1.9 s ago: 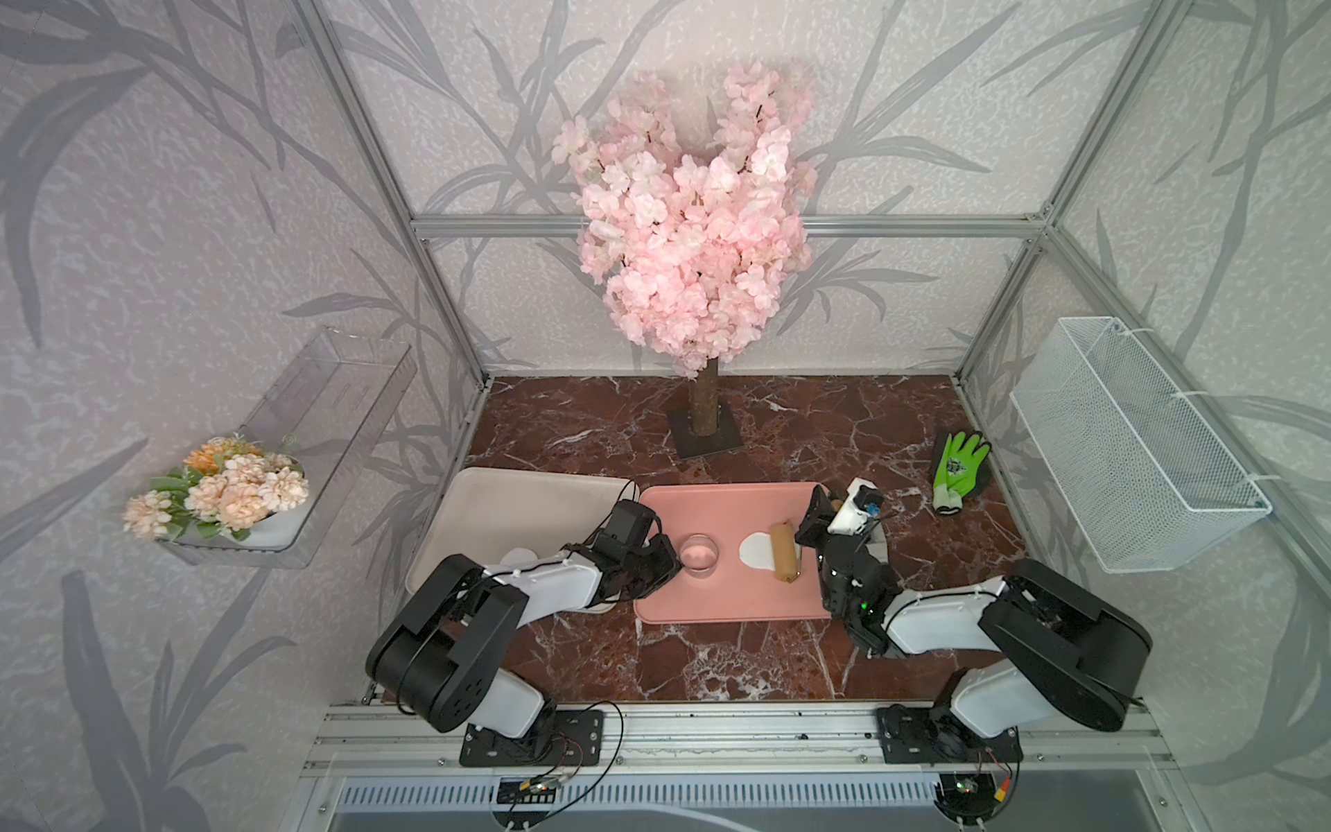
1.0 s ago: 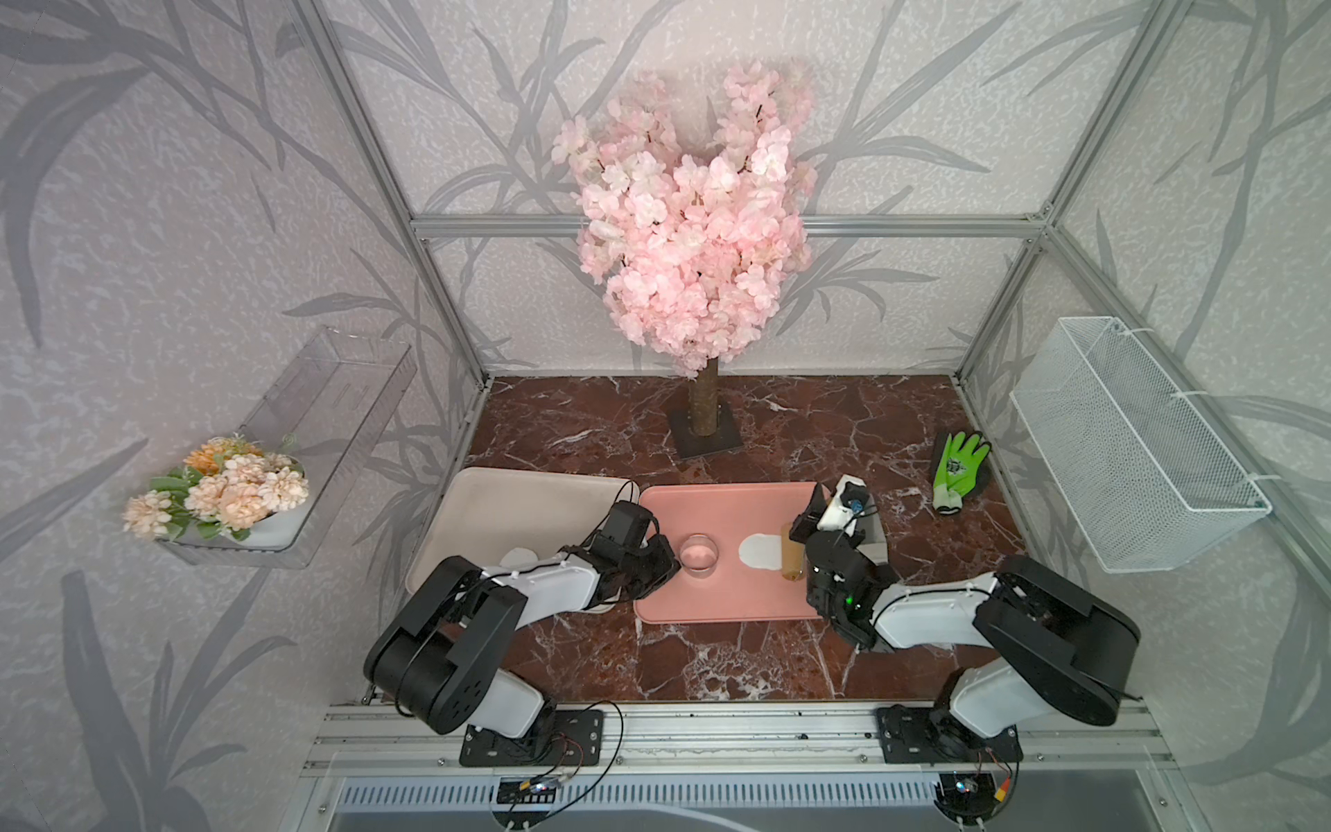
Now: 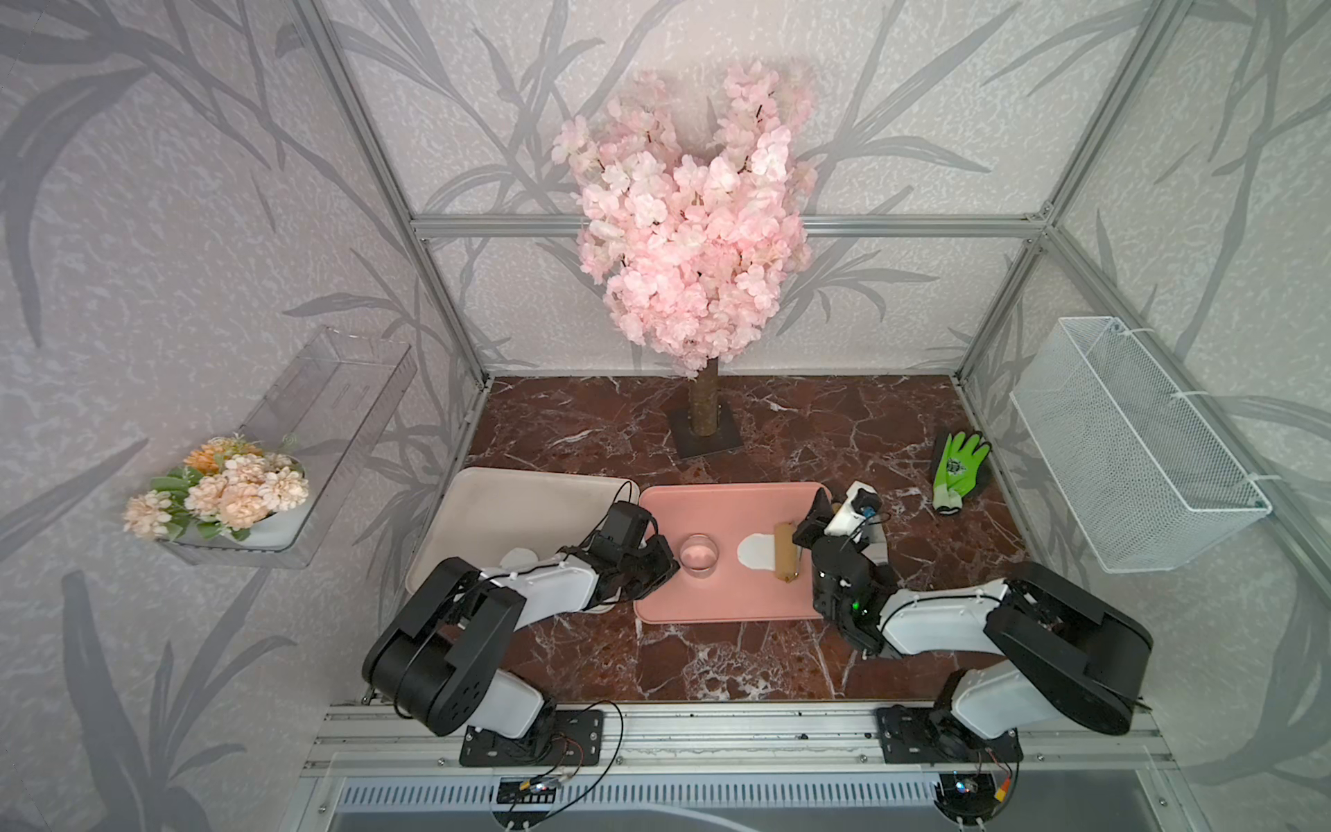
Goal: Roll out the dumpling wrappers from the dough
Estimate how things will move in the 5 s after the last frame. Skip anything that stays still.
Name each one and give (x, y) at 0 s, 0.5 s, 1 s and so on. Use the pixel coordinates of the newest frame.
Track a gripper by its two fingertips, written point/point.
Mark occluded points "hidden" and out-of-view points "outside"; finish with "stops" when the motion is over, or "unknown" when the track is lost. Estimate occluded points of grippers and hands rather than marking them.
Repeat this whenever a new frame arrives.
wooden dough roller: (811, 555) (829, 556) (842, 548) (849, 526) (850, 524) (836, 521) (822, 518) (819, 518) (819, 518) (826, 516) (857, 515)
robot's left gripper: (673, 568)/(674, 568) (672, 568)/(673, 568) (667, 571)/(668, 571) (666, 573)/(666, 572) (662, 574)/(663, 574) (651, 578)/(651, 578) (643, 556)/(655, 548) (649, 554)/(667, 545) stops
robot's right gripper: (820, 492)/(835, 498) (838, 491)/(854, 496) (828, 472)/(844, 474) (849, 454)/(862, 458) (869, 472)/(887, 483) (883, 475)/(915, 497) (870, 478)/(901, 495) (825, 500)/(859, 507) (806, 498)/(828, 499) (808, 506)/(814, 506) (846, 483)/(849, 483)

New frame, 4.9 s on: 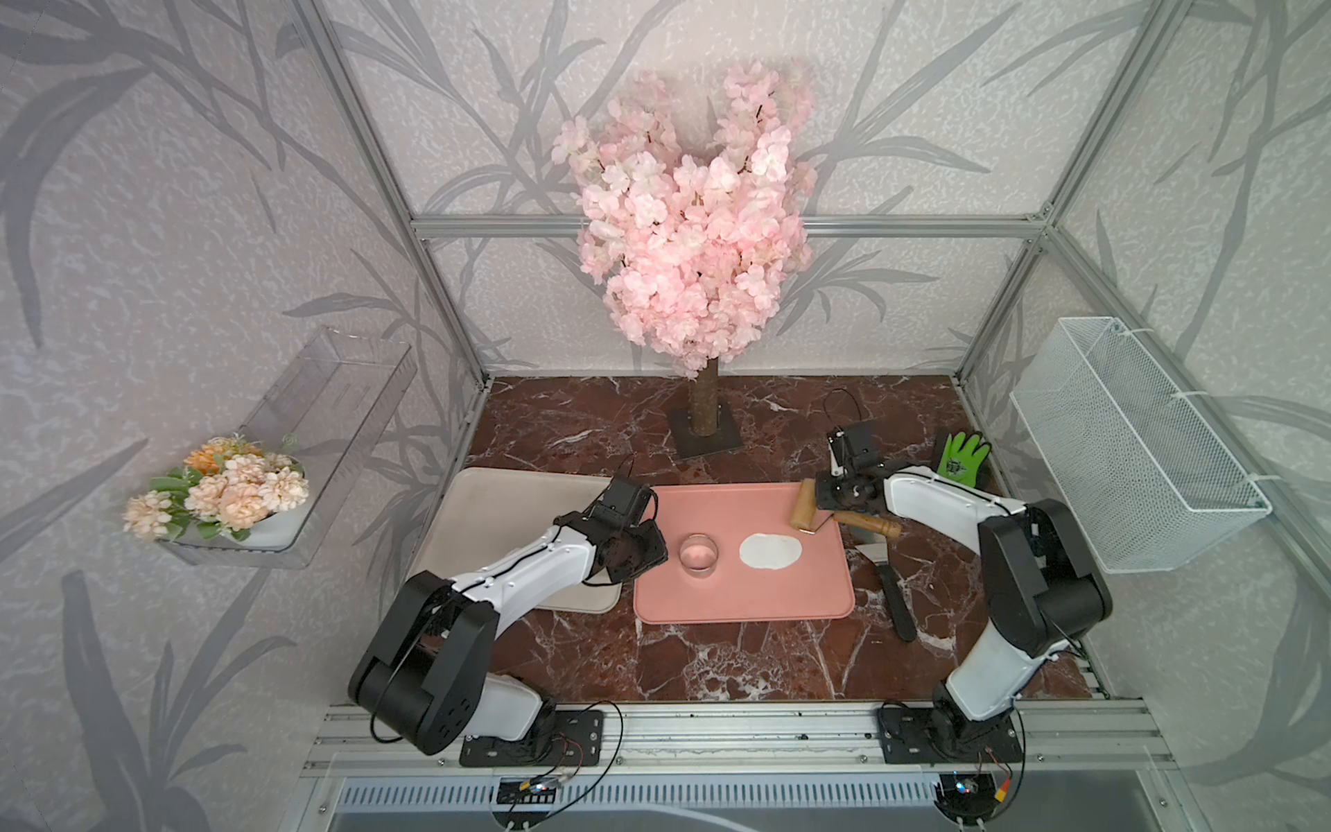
wooden dough roller: (838, 514) (909, 520) stops
metal ring cutter: (699, 553) (699, 553) (699, 553) (699, 553) (697, 551) (711, 530) (747, 535) (762, 542) stops
robot's left gripper: (650, 561)/(667, 551) (650, 563)/(666, 553) (650, 563)/(667, 553) (662, 548)/(679, 539) (673, 560)/(682, 556) (696, 535)/(697, 535) (739, 538)/(740, 537) (750, 544)/(751, 544) stops
robot's right gripper: (827, 493)/(830, 493) (911, 500)/(913, 502) (913, 496)/(932, 512) (886, 481)/(909, 495) (854, 498)/(878, 508) (816, 512)/(834, 517) (784, 527)/(794, 529) (781, 537)/(787, 539) stops

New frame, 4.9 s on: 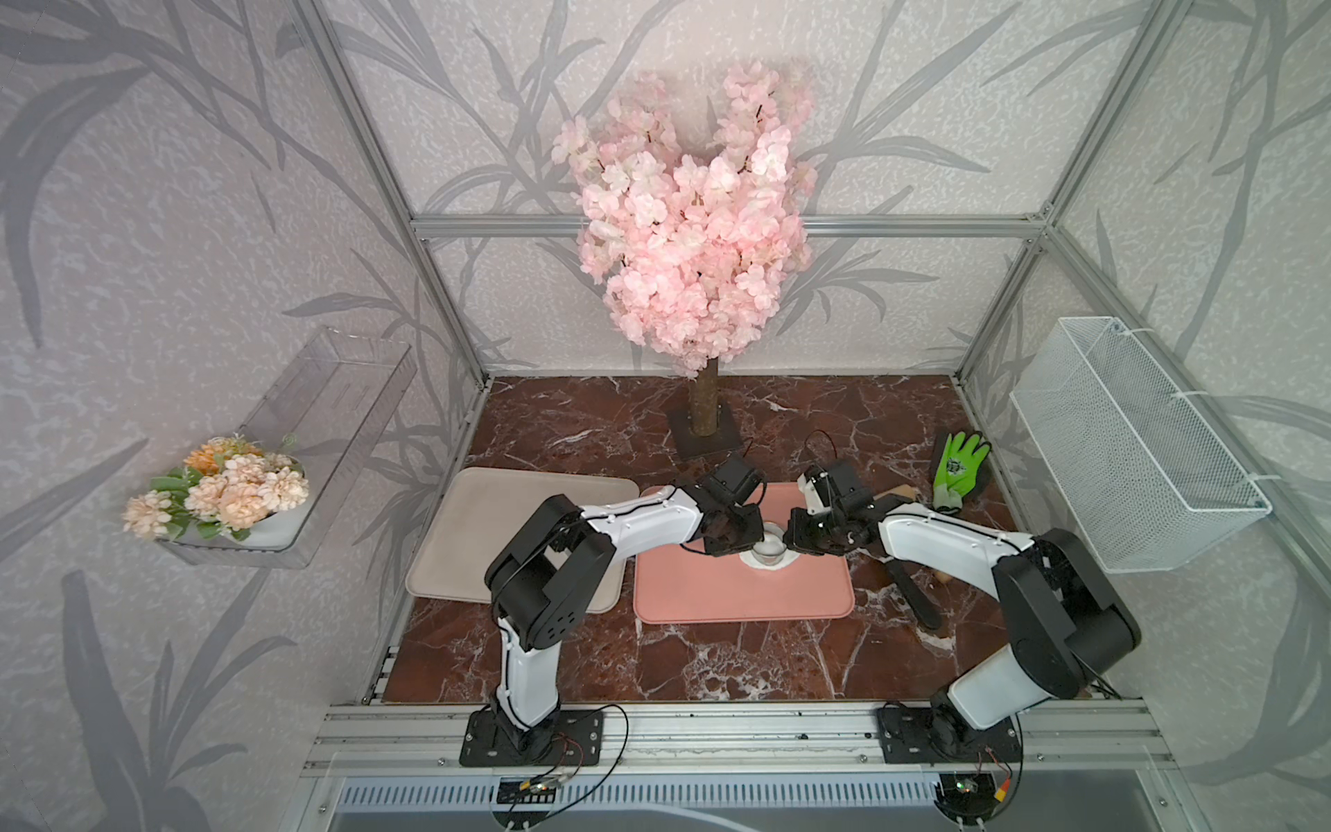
robot's right gripper: (784, 539)/(786, 539) (784, 539)/(786, 540) (785, 539)/(786, 540) (785, 539)/(787, 539) (787, 540)/(789, 540) (790, 540)/(794, 541) (801, 521)/(819, 528) (795, 541)/(812, 549) (793, 547)/(799, 551) stops

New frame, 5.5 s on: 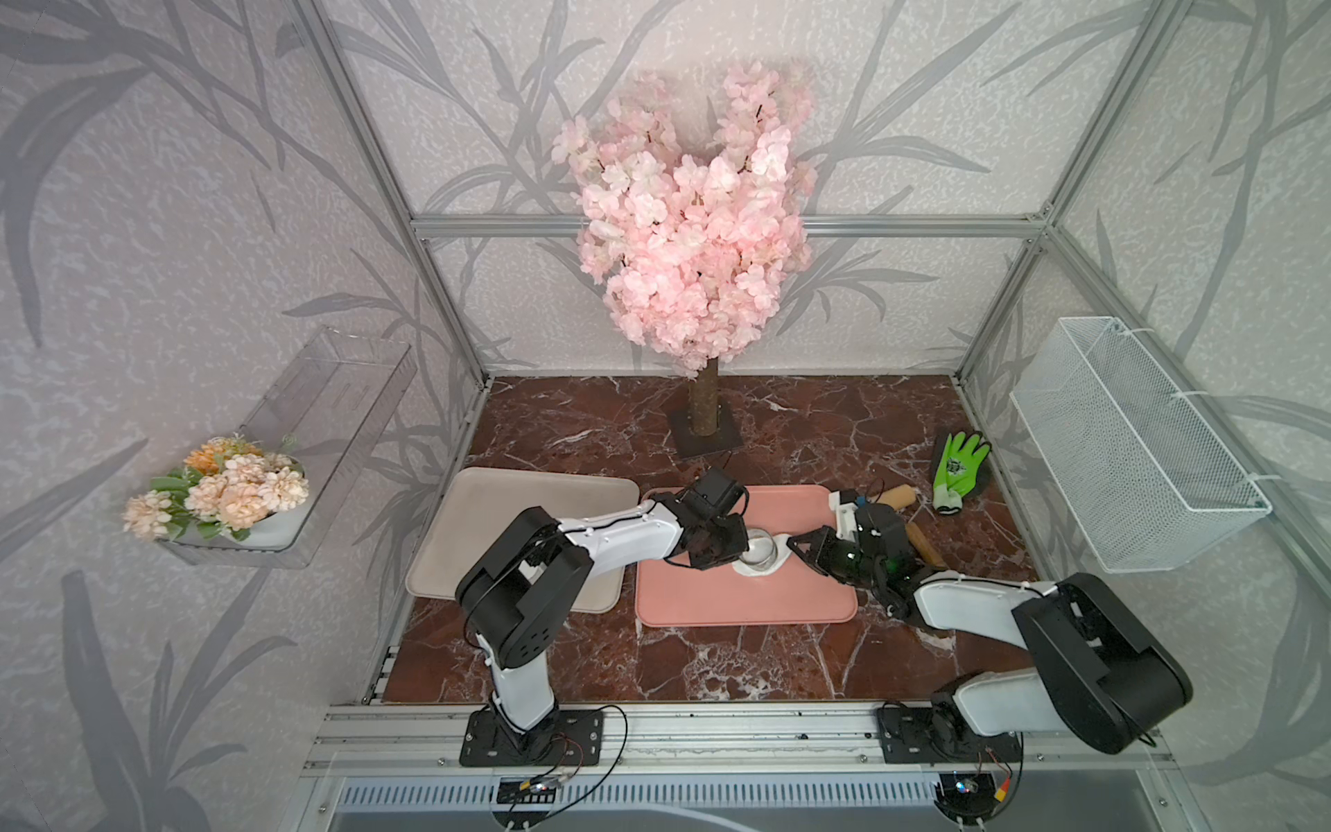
robot's left gripper: (737, 549)/(738, 549) (736, 547)/(736, 547) (737, 546)/(738, 545) (740, 545)/(741, 544) (742, 545)/(743, 545) (734, 550)/(746, 546) (719, 545)/(731, 541) (725, 563)/(752, 566) (740, 559)/(765, 565) (748, 561)/(772, 569) (760, 560)/(779, 567)

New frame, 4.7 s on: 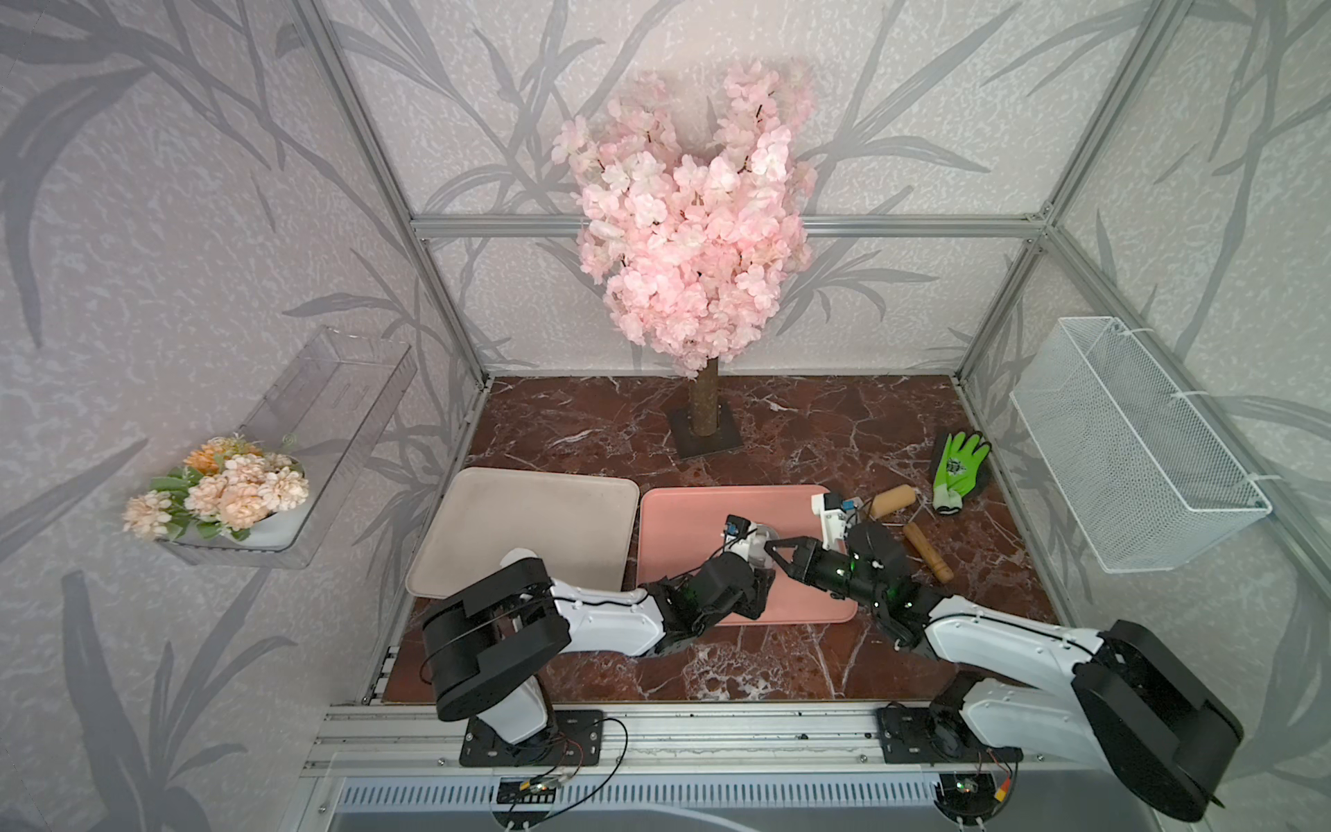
white dough trimming loop: hidden hidden hidden hidden (748, 549) (741, 546) (731, 542) (719, 533) (707, 524) (697, 520) (681, 522)
robot's left gripper: (749, 565)/(774, 573) (767, 559)/(779, 564) (774, 559)/(775, 559) (766, 560)/(766, 561) (754, 561)/(755, 562) (741, 559)/(742, 559) (727, 555)/(728, 555) (704, 538)/(705, 537) (675, 512)/(676, 512) (665, 509)/(666, 509) (656, 499)/(657, 499)
robot's right gripper: (765, 545)/(766, 546) (765, 543)/(765, 544) (764, 541)/(769, 543) (787, 522)/(800, 531) (783, 529)/(798, 536) (771, 534)/(784, 538) stops

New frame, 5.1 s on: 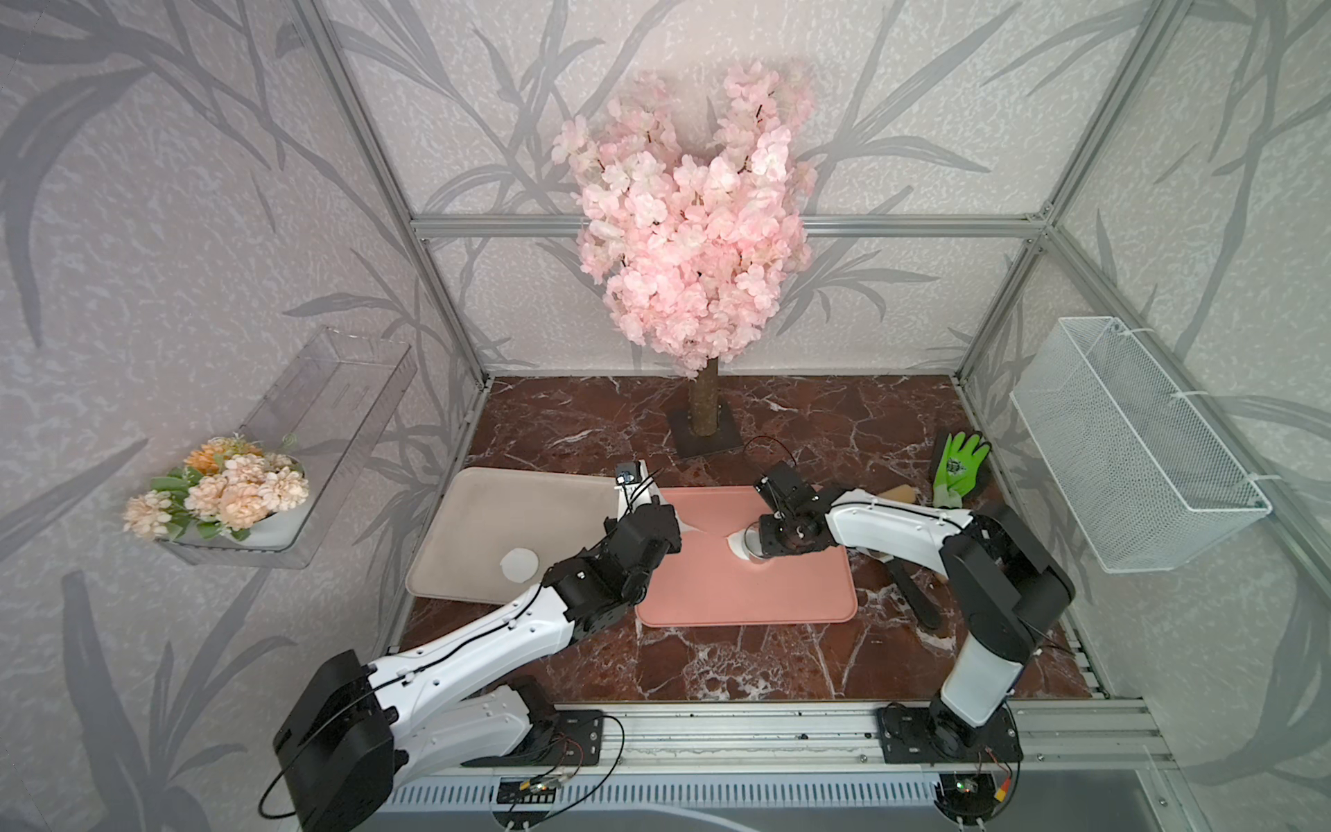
metal ring cutter: (759, 541) (761, 541) (769, 526) (792, 526) (805, 527) (805, 528) hidden hidden hidden hidden (805, 528)
robot's left gripper: (655, 497)/(656, 497) (665, 480)/(666, 480) (676, 505)/(677, 505) (665, 501)/(706, 502) (638, 514)/(690, 513) (642, 513)/(693, 508) (644, 519)/(693, 511) (630, 505)/(679, 492) (618, 500)/(667, 485) (623, 508)/(670, 492) (666, 522)/(711, 509)
robot's right gripper: (776, 541)/(779, 541) (773, 542)/(777, 542) (782, 528)/(785, 529) (822, 521)/(825, 522) (812, 523)/(832, 526) (753, 516)/(776, 516) (685, 530)/(708, 519) (684, 504)/(696, 501) (683, 518)/(702, 511) (704, 497)/(729, 489) (849, 526)/(886, 536)

